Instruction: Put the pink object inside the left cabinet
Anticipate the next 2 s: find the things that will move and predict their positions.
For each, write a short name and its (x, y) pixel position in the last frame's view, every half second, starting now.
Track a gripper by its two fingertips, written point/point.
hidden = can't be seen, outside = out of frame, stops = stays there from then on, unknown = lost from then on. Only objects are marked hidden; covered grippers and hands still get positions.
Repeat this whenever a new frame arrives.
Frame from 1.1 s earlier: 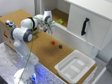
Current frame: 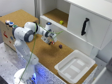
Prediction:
gripper: (54, 42)/(50, 39) (55, 42)/(51, 39) (55, 42)/(52, 39) (55, 42)/(53, 40) (54, 37)/(53, 36)

